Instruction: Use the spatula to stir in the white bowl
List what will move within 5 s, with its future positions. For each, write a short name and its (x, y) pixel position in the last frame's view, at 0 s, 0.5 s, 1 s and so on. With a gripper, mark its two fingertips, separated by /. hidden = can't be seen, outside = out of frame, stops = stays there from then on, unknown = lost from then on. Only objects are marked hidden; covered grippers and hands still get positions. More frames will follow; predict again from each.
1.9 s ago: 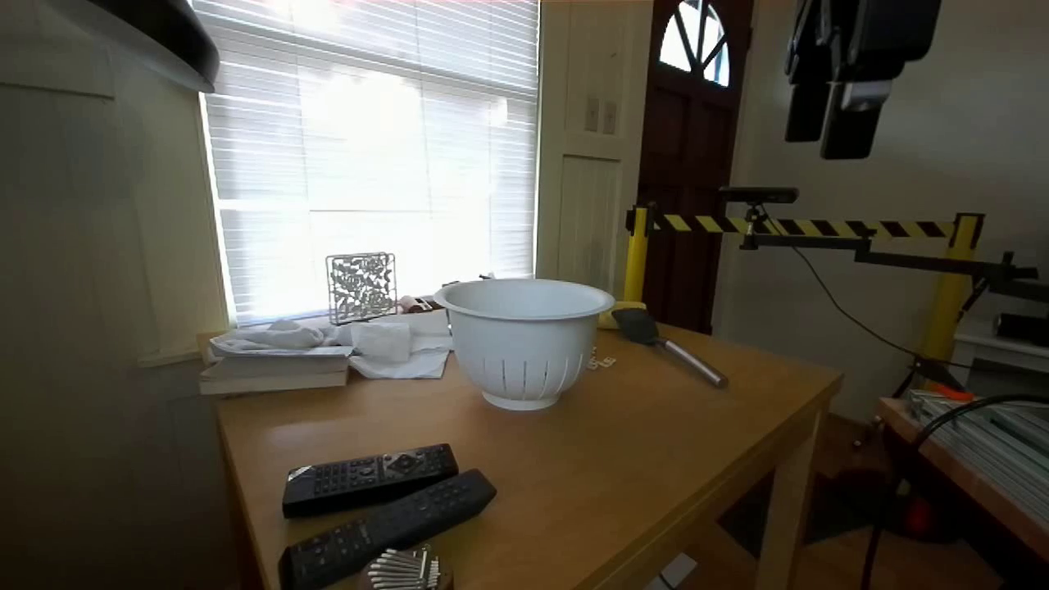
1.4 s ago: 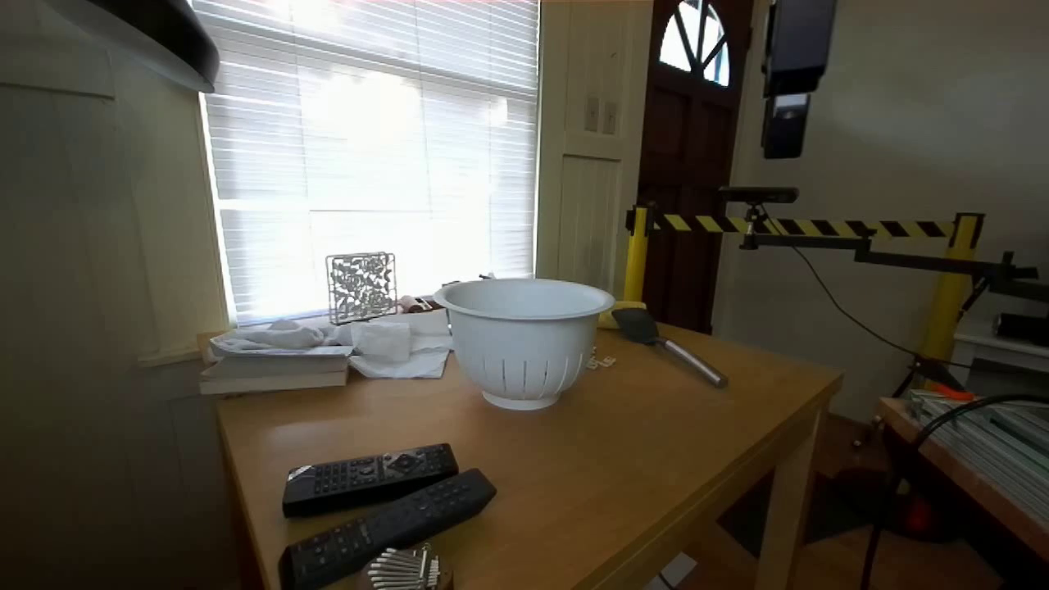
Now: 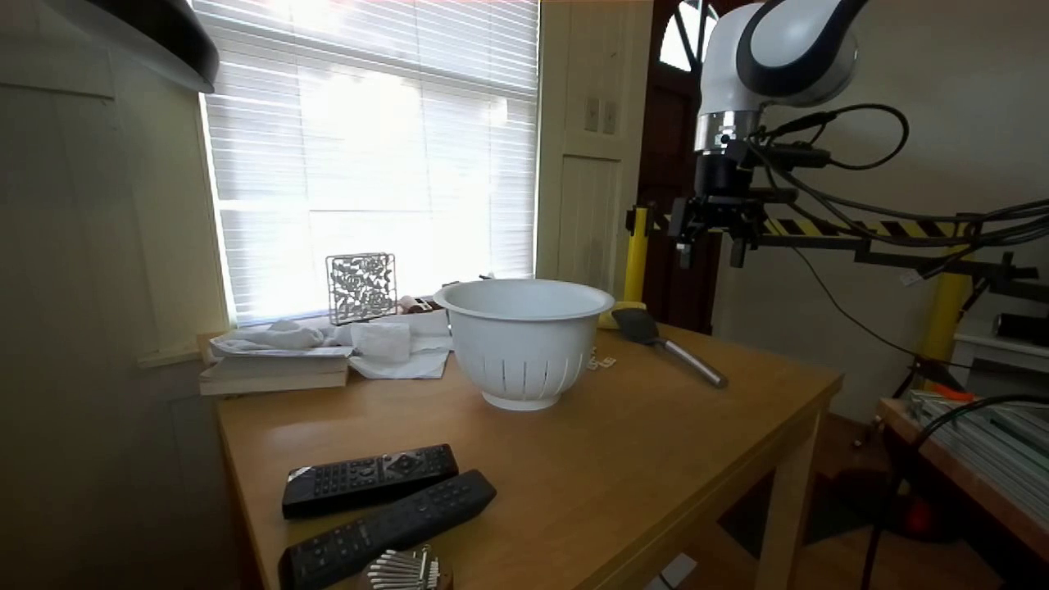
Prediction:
gripper: (734, 267)/(689, 269) (737, 279)/(687, 282) (706, 301)/(657, 294) (696, 320)/(652, 315) (699, 327)/(655, 324) (709, 333)/(667, 332) (706, 335)/(667, 333) (696, 345)/(660, 344) (689, 355)/(659, 355) (679, 358)/(668, 358) (685, 345)/(676, 345)

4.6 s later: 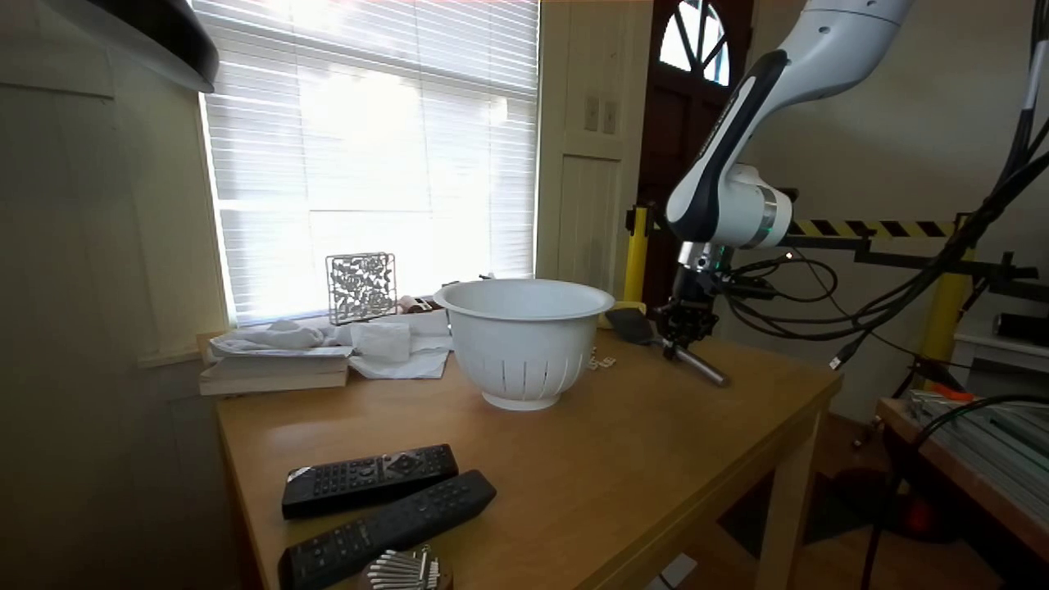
black spatula with silver handle: (662, 343) (674, 320) (708, 274) (717, 225) (726, 175) (706, 178) (665, 192) (612, 217) (593, 231) (585, 249) (552, 277)
gripper: (678, 359)/(669, 358) (688, 336)/(680, 335) (721, 288)/(714, 286) (745, 231)/(739, 225) (754, 187)/(746, 178) (748, 194)/(741, 185) (697, 201)/(688, 187) (632, 228)/(620, 216) (628, 237)/(615, 225) (613, 256)/(599, 245) (566, 283)/(550, 275)

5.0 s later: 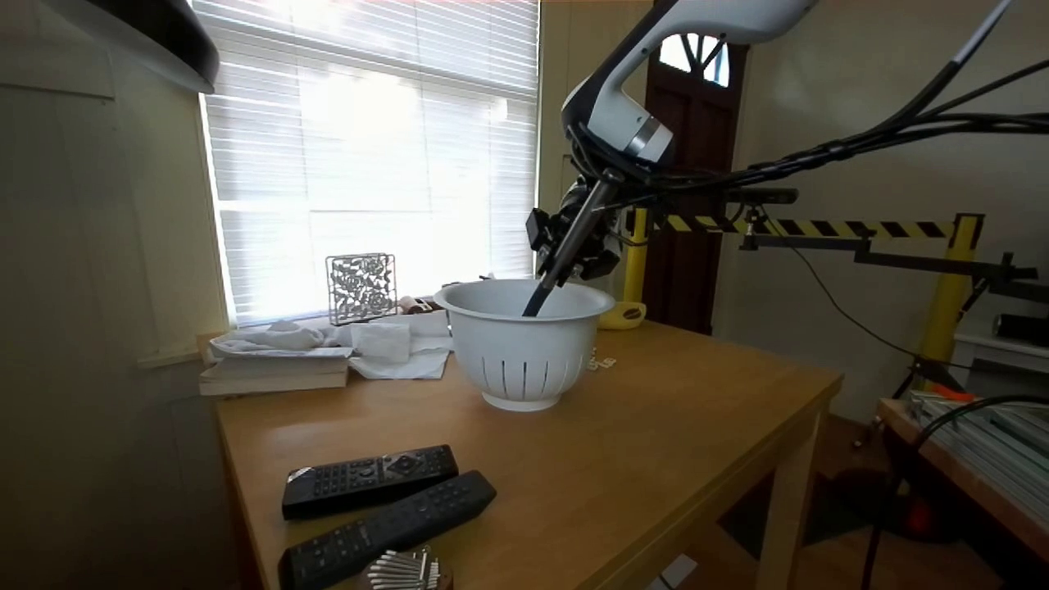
black spatula with silver handle: (552, 277) (541, 282) (522, 286) (532, 283) (537, 279) (522, 283) (513, 288) (522, 281) (523, 282) (515, 291) (512, 292)
gripper: (566, 283)/(550, 275) (553, 286)/(538, 281) (528, 276)/(515, 270) (540, 279)/(525, 275) (549, 273)/(534, 270) (528, 285)/(515, 281) (519, 290)/(505, 284) (530, 282)/(516, 277) (535, 283)/(520, 280) (520, 296)/(507, 291) (516, 297)/(503, 290)

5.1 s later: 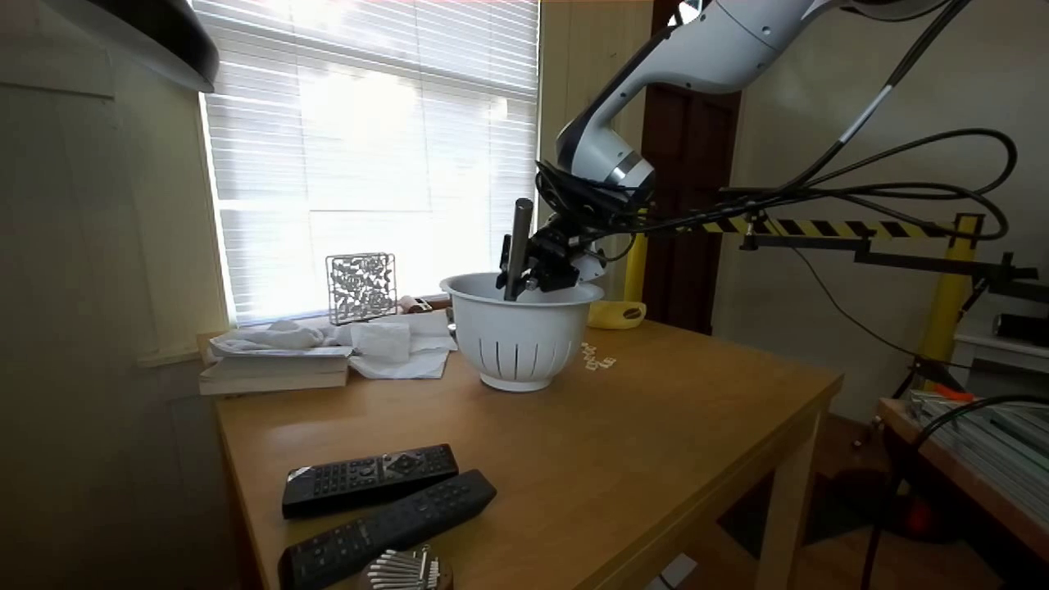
black spatula with silver handle: (511, 292) (530, 281) (533, 287) (524, 291) (534, 275) (569, 230) (604, 185) (659, 176) (685, 186) (661, 218) (596, 265)
gripper: (517, 295)/(505, 289) (537, 287)/(522, 282) (540, 294)/(525, 290) (524, 306)/(511, 301) (525, 299)/(512, 293) (528, 225)/(514, 218) (604, 167)/(588, 157) (692, 181)/(679, 167) (715, 203)/(707, 190) (697, 230)/(692, 219) (633, 279)/(633, 274)

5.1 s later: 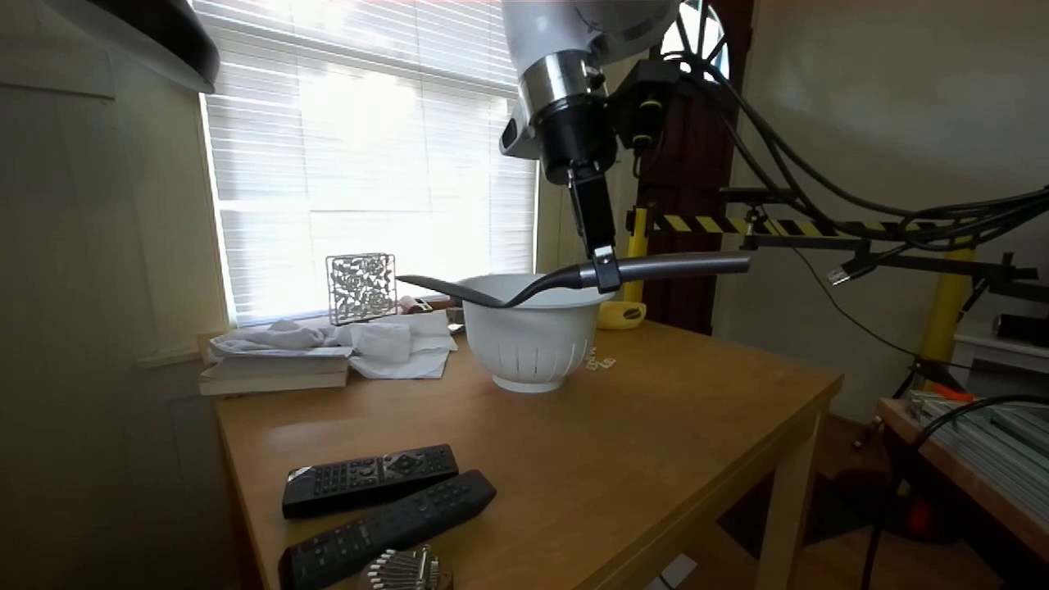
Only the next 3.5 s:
black spatula with silver handle: (575, 279) (497, 317) (487, 341) (499, 352) (510, 386) (515, 418) (512, 424) (511, 426)
gripper: (612, 290)/(613, 287) (545, 327)/(547, 331) (534, 357)/(535, 364) (546, 366)/(545, 373) (559, 397)/(558, 405) (557, 429)/(555, 440) (555, 397)/(550, 426) (616, 307)/(613, 329)

